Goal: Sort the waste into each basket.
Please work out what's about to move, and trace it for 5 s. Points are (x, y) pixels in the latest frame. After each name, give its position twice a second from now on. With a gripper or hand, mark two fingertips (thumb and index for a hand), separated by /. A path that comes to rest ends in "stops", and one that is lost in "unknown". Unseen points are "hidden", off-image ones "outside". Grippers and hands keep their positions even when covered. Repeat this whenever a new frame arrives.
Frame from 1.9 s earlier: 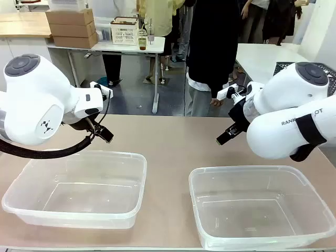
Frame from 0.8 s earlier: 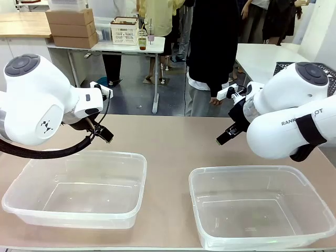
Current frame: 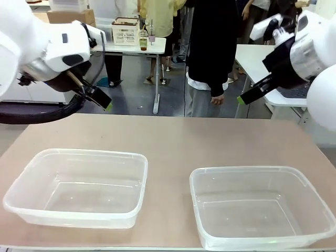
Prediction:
dark gray perforated basket: (308, 79) (308, 79) (295, 99) (283, 118) (272, 134) stops
crushed red can: hidden hidden hidden hidden (283, 148) (281, 147) (280, 146) (278, 145) (277, 143) (276, 142) (271, 137)
hand on the left: (224, 100)/(219, 104) (192, 94)/(188, 99) (184, 100)/(181, 105) (175, 106)/(173, 111) (178, 113)/(175, 119) (224, 127)/(219, 132) (270, 141)/(262, 145) outside outside outside (256, 124)/(249, 125)
hand on the right: outside outside outside outside (288, 105)/(297, 115) (279, 115)/(289, 122) (269, 125)/(280, 129) (268, 130)/(276, 135) (266, 135)/(273, 141) (264, 141)/(269, 147) (267, 125)/(279, 132)
robot's left gripper: (107, 107)/(84, 93) (120, 119)/(105, 108) (29, 37)/(42, 61) (6, 17)/(23, 48) (2, 18)/(19, 50) outside outside outside outside (4, 165)/outside (41, 174)/(20, 172)
robot's right gripper: (261, 83)/(239, 97) (253, 91)/(235, 100) outside outside outside (245, 99)/(223, 84) (224, 120)/(200, 113) (174, 153)/(142, 150) (145, 171)/(110, 168) (167, 191)/(133, 187) (152, 196)/(121, 189)

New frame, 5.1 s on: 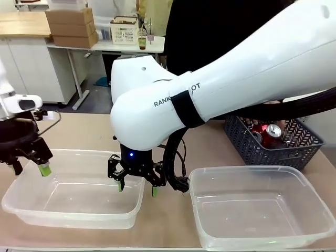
clear plastic tub: (76, 188) (76, 188) (75, 188) (74, 185) (70, 174) (71, 165) (100, 155) (162, 140) (161, 142) (161, 140) (168, 137)
crushed red can: (257, 134) (257, 134) (256, 130) (253, 126) (259, 126) (261, 127) (259, 122) (263, 121) (271, 116) (265, 128) (256, 120)
crushed red can: (270, 137) (270, 141) (266, 139) (261, 136) (261, 134) (264, 132) (262, 128) (266, 129) (276, 124) (265, 134) (263, 137)
hand on the left: (256, 124)/(249, 125) outside (265, 135)/(258, 139) outside (259, 119)/(255, 130) (264, 123)/(262, 135) (260, 121)/(251, 120) outside (274, 123)/(274, 133) outside (244, 108)/(238, 115)
hand on the right: (268, 122)/(281, 129) (261, 138)/(269, 147) (265, 128)/(270, 134) (259, 130)/(266, 140) (258, 122)/(269, 135) (259, 114)/(267, 125) (265, 111)/(278, 122) (264, 107)/(273, 121) (269, 99)/(280, 114) (264, 111)/(275, 124) outside
robot's left gripper: (43, 176)/(21, 174) (41, 171)/(36, 171) (38, 170)/(36, 170) (37, 168)/(35, 168) (20, 159)/(18, 159) (15, 142)/(13, 142) (44, 137)/(41, 138) (107, 120)/(105, 121) (100, 122)/(97, 123) (101, 123)/(99, 123) (114, 113)/(112, 113)
robot's right gripper: (152, 196)/(121, 190) (137, 198)/(135, 198) (138, 199)/(136, 198) (139, 198)/(137, 198) (147, 176)/(145, 176) (151, 168)/(149, 168) (176, 156)/(174, 156) (232, 152)/(230, 151) (229, 150)/(227, 150) (230, 149)/(228, 148) (236, 148)/(234, 148)

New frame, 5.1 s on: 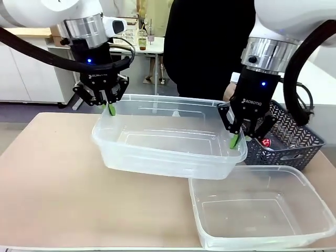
crushed red can: (255, 118) (252, 118) (236, 108) (177, 80) (158, 138) (151, 143) stops
crushed red can: (262, 138) (260, 137) (259, 135) (261, 125) (254, 92) (189, 87) (169, 131) (171, 133) stops
crushed black can: hidden hidden hidden hidden hidden hidden hidden (236, 78) (207, 104) (204, 133) (215, 142)
hand on the left: (244, 108)/(238, 115) (246, 108)/(240, 116) (234, 100)/(227, 108) (184, 65)/(175, 71) (194, 55)/(193, 66) (188, 72)/(188, 80) (197, 97)/(193, 106) (224, 81)/(225, 91) (204, 94)/(200, 104) (181, 100)/(173, 107) (169, 84)/(159, 93)
hand on the right: outside outside (259, 117)/(266, 127) (259, 117)/(263, 126) (265, 100)/(270, 109) outside (252, 122)/(257, 128) outside (265, 89)/(271, 98) (266, 89)/(272, 96) outside

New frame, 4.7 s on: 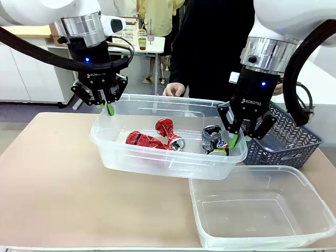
clear plastic tub: (169, 136) (169, 136) (159, 122) (159, 122) (158, 122) (158, 122) (160, 120) (161, 119) (161, 120) (161, 121) (154, 118)
crushed red can: (149, 144) (149, 144) (145, 131) (148, 131) (149, 130) (149, 130) (151, 129) (152, 129) (152, 130) (152, 131) (146, 129)
crushed red can: (170, 134) (170, 134) (163, 123) (163, 123) (163, 122) (164, 122) (165, 120) (165, 119) (165, 120) (165, 121) (160, 119)
crushed black can: (215, 142) (215, 142) (201, 132) (197, 131) (194, 130) (195, 130) (196, 127) (197, 125) (196, 126) (195, 126) (189, 125)
hand on the left: (177, 96)/(171, 101) (163, 76)/(151, 87) (132, 77)/(148, 103) (131, 85)/(143, 108) (130, 89)/(140, 111) (131, 89)/(141, 110) (127, 87)/(142, 108) (125, 86)/(143, 108) (125, 86)/(144, 108) (125, 86)/(143, 109) (120, 85)/(134, 107)
hand on the right: (267, 88)/(273, 95) outside (212, 77)/(198, 110) (201, 89)/(187, 115) (194, 95)/(180, 117) (195, 95)/(181, 117) (194, 94)/(181, 115) (193, 93)/(181, 114) (193, 94)/(181, 114) (193, 94)/(180, 114) (188, 94)/(176, 113)
robot's left gripper: (112, 114)/(110, 114) (112, 114)/(110, 114) (114, 101)/(112, 101) (120, 102)/(118, 102) (120, 103)/(119, 103) (125, 102)/(114, 102) (129, 100)/(113, 100) (132, 90)/(107, 91) (131, 96)/(109, 95) (133, 95)/(111, 96) (171, 88)/(143, 86)
robot's right gripper: (236, 148)/(234, 148) (236, 148)/(234, 148) (219, 140)/(217, 140) (206, 134)/(204, 134) (207, 134)/(206, 133) (209, 134)/(203, 132) (218, 131)/(205, 124) (223, 118)/(204, 102) (220, 113)/(201, 97) (220, 114)/(201, 98) (266, 133)/(244, 118)

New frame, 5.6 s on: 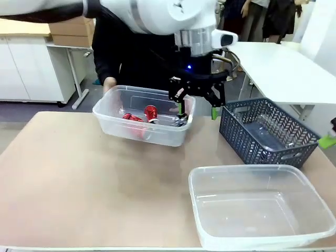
clear plastic tub: (144, 114) (82, 118) (54, 123) (53, 125) stops
clear plastic tub: (260, 207) (260, 207) (260, 207) (260, 207) (260, 207) (260, 207) (259, 208) (260, 207) (263, 205) (235, 191) (195, 168)
crushed red can: (136, 125) (89, 123) (66, 127) (64, 130) stops
crushed red can: (152, 116) (85, 118) (55, 122) (53, 125) stops
crushed black can: (178, 124) (89, 139) (51, 148) stops
clear bottle with black neck ring: (275, 132) (275, 132) (275, 132) (275, 132) (275, 132) (275, 132) (275, 132) (275, 133) (275, 134) (272, 133) (267, 130)
clear plastic cup: (244, 128) (244, 128) (244, 128) (245, 129) (247, 130) (249, 132) (263, 138) (273, 141) (280, 140) (281, 137) (284, 136)
crushed bottle with pink label: (267, 150) (267, 150) (267, 150) (267, 150) (267, 150) (267, 150) (267, 150) (267, 149) (266, 146) (259, 137) (257, 133)
hand on the left: (112, 84)/(121, 105) (86, 88)/(85, 105) outside outside outside (266, 129)/(259, 140) (262, 125)/(255, 134) (264, 132)/(256, 137) (272, 144)/(260, 145) (261, 134)/(251, 135) outside
hand on the right: (181, 94)/(170, 110) outside (206, 114)/(210, 118) (219, 115)/(225, 120) (241, 116)/(251, 124) (262, 117)/(276, 129) (262, 114)/(274, 127) (263, 117)/(274, 127) (268, 122)/(280, 129) (262, 120)/(274, 129) (261, 135)/(274, 135)
robot's left gripper: (215, 119)/(185, 115) (219, 131)/(188, 128) (217, 204)/(179, 204) (212, 200)/(174, 201) (209, 191)/(175, 191) (210, 195)/(179, 194) (205, 198)/(184, 196) (194, 198)/(190, 197) (194, 192)/(191, 192) (165, 176)/(163, 176) (125, 157)/(122, 157)
robot's right gripper: outside/(324, 147) outside/(322, 155) outside/(317, 164) (332, 165)/(309, 163) (324, 175)/(301, 172) (317, 181)/(295, 180) (308, 187)/(292, 186) (307, 191)/(304, 191) (316, 189)/(313, 188) (301, 182)/(299, 182) (246, 151)/(243, 151)

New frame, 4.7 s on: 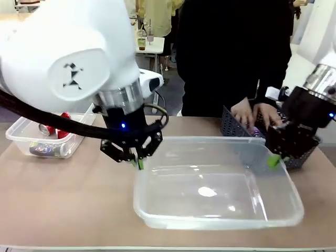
clear plastic tub: (216, 183) (180, 158) stops
clear bottle with black neck ring: (270, 132) (265, 129) (260, 124) (256, 119) (211, 100) (181, 136) (172, 169) (171, 175) stops
clear plastic cup: (281, 135) (286, 137) (278, 138) (269, 140) (271, 139) (265, 126) (224, 89) (190, 101) (200, 153) (203, 154) (205, 155)
crushed bottle with pink label: (256, 134) (258, 132) (260, 131) (261, 129) (263, 120) (264, 117) hidden hidden hidden (197, 90) (163, 143)
hand on the left: (252, 128)/(245, 129) outside outside (242, 102)/(236, 110) (207, 75)/(204, 99) (187, 96)/(180, 109) (193, 78)/(190, 87) (190, 93)/(181, 106) (207, 108)/(204, 118) (192, 75)/(195, 86) (161, 76)/(162, 90)
hand on the right: (255, 118)/(268, 129) (266, 147)/(278, 139) (263, 131)/(273, 129) (260, 115)/(268, 120) (266, 114)/(274, 122) (271, 123)/(282, 127) outside outside (235, 106)/(235, 116) (214, 72)/(207, 84) (214, 80)/(209, 87)
robot's left gripper: (144, 168)/(141, 169) (119, 149)/(117, 150) stops
robot's right gripper: (276, 168)/(273, 168) (233, 142)/(231, 141) (230, 139)/(228, 139) stops

